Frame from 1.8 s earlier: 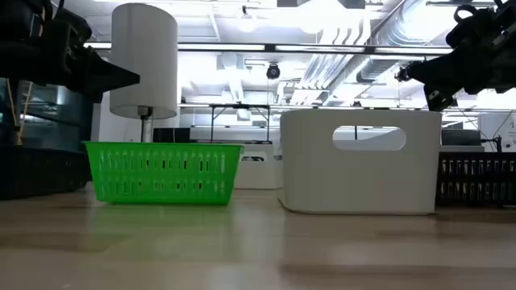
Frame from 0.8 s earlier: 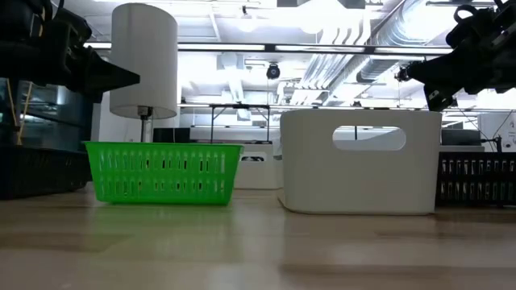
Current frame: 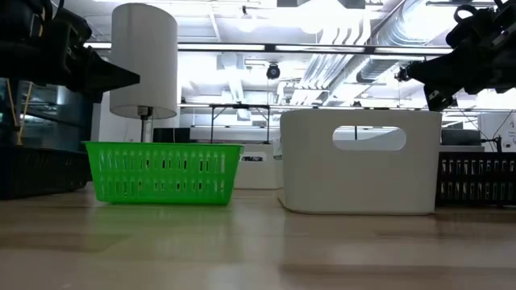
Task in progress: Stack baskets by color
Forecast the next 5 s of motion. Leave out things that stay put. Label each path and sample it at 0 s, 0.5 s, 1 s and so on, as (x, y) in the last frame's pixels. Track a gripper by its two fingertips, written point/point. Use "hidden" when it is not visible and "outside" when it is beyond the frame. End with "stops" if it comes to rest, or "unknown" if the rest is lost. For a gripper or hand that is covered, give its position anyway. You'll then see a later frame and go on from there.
robot's left gripper: (139, 78)/(139, 78) (139, 78)/(139, 78) (139, 78)/(139, 78) (139, 78)/(139, 78) (139, 78)/(139, 78) outside (133, 49)/(111, 36) (91, 102)/(50, 96) (134, 99)/(122, 97) (187, 136)/(183, 139) (191, 147)/(190, 152)

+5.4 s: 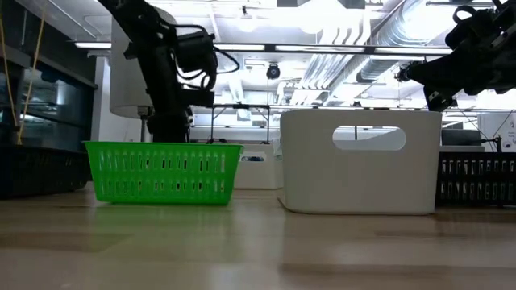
black slotted basket: hidden hidden hidden (186, 103) (124, 71) (58, 45) (43, 79) (34, 112) (34, 121) (34, 131) (31, 150)
robot's left gripper: (188, 154)/(187, 160) (188, 170)/(187, 178) (181, 174)/(181, 174) (187, 123)/(187, 123) (150, 28)/(150, 28) (19, 28)/(19, 28) outside outside outside outside outside

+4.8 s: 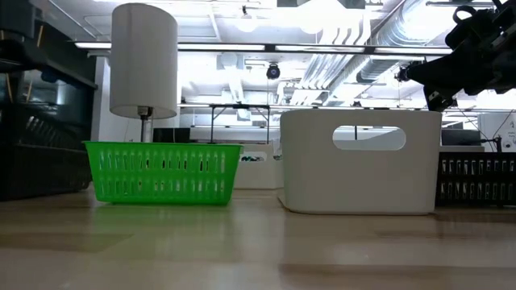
black slotted basket: (32, 140) (29, 165) stops
robot's left gripper: outside (15, 95)/outside (143, 5)/outside outside (143, 31)/(135, 23) (132, 51)/(131, 51) (132, 54)/(132, 54) (133, 58)/(133, 58) stops
robot's right gripper: (407, 76)/(407, 76) (407, 76)/(407, 76) (407, 76)/(407, 76) (407, 76)/(407, 76) (407, 76)/(407, 76) (407, 76)/(407, 76) (405, 76)/(405, 76) (404, 75)/(401, 78) (404, 69)/(394, 87) outside/(398, 14) outside

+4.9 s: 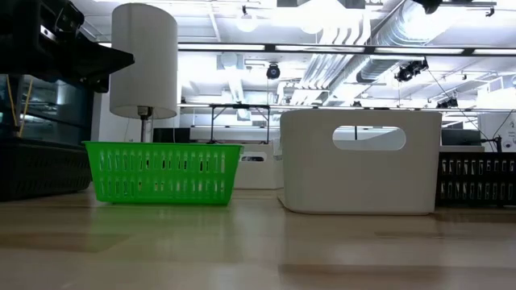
black slotted basket: (489, 179) (489, 179) (489, 179) (489, 179) (489, 179) (489, 179) (485, 179) (412, 127) (340, 76) (265, 52) (244, 55)
robot's left gripper: (134, 58)/(134, 58) (134, 58)/(134, 58) (134, 58)/(134, 58) (135, 58)/(135, 58) (135, 52)/(135, 52) (135, 53)/(135, 53) (135, 53)/(135, 53) (135, 54)/(135, 54) (134, 49)/(134, 49) (137, 48)/(136, 45) (142, 33)/(134, 19)
robot's right gripper: outside (412, 35)/(412, 61) (496, 82)/(512, 94) (502, 105)/outside (453, 142)/(442, 135) (468, 188)/(450, 176) (462, 182)/(459, 180) (462, 138)/(462, 138) (368, 62)/(368, 62) (279, 63)/(279, 63) (262, 76)/(262, 76)

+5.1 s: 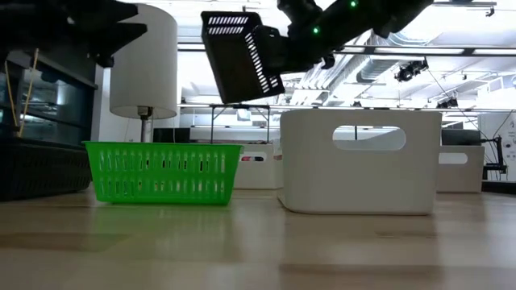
black slotted basket: (242, 56) (248, 39) (242, 41) (237, 44) (234, 45) (234, 44) (231, 42) (206, 44) (177, 33) (154, 13) (140, 0)
robot's left gripper: (146, 26)/(139, 12) (187, 30)/(193, 20) (191, 39)/(203, 31) (201, 44)/(213, 36) (202, 53)/(211, 51) (206, 53)/(206, 53) (206, 53)/(206, 53) (183, 48)/(183, 48) (138, 26)/(138, 26) outside outside
robot's right gripper: (264, 72)/(264, 72) (270, 60)/(270, 60) (261, 66)/(261, 66) (256, 66)/(256, 66) (255, 66)/(255, 66) (256, 66)/(257, 66) (249, 60)/(273, 64) (252, 22)/(278, 28) (272, 31)/(294, 27) (334, 62)/(350, 57) (375, 97)/(384, 90)

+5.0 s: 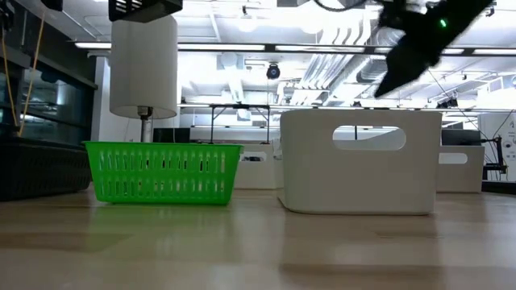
black slotted basket: (140, 0) (142, 0) hidden hidden hidden (89, 64) (53, 84) (45, 105) (42, 116) (38, 128) (36, 137)
robot's left gripper: outside outside outside outside (160, 31)/(160, 31) (64, 56)/(64, 56) (7, 69)/(7, 69) outside outside outside outside/(9, 94)
robot's right gripper: (375, 97)/(384, 90) (352, 2)/(343, 24) (333, 36)/(332, 54) stops

